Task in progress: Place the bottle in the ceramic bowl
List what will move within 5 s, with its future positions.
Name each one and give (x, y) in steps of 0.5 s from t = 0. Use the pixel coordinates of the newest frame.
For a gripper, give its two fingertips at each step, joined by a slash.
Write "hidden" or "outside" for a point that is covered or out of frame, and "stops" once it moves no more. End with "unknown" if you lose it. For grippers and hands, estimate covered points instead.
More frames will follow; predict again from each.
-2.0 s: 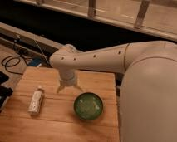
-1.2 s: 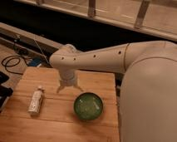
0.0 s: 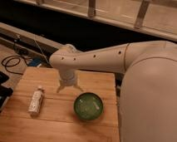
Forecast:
robot's right gripper: (60, 94)/(81, 91) (54, 91)/(74, 87) (35, 94)/(55, 86) (27, 101)/(45, 91) (28, 100)/(48, 91) (29, 100)/(52, 97) (27, 102)/(50, 98) (25, 105)/(47, 100) (25, 105)/(47, 100) (28, 106)/(49, 103) (25, 108)/(46, 105)

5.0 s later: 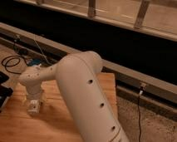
white plastic bottle: (35, 102) (34, 101) (32, 100) (32, 99) (33, 95) (41, 91) (62, 91) (73, 93) (82, 95) (90, 98) (88, 98)
robot's right gripper: (25, 108)/(46, 105) (21, 111)/(38, 107) (30, 107)/(35, 106) (33, 106)/(34, 106) (30, 101)/(31, 101) (42, 96)/(43, 96) (64, 96)/(65, 96) (68, 97)/(69, 97) (72, 96)/(73, 96) (89, 102)/(90, 102) (92, 104)/(93, 104)

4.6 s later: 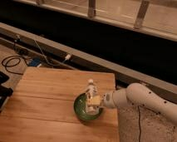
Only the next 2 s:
white plastic bottle: (92, 98) (87, 98) (82, 97) stops
robot's right gripper: (91, 104)/(92, 104) (91, 104)/(92, 104) (81, 101)/(83, 102) (76, 100)/(87, 103) (75, 100)/(89, 103)

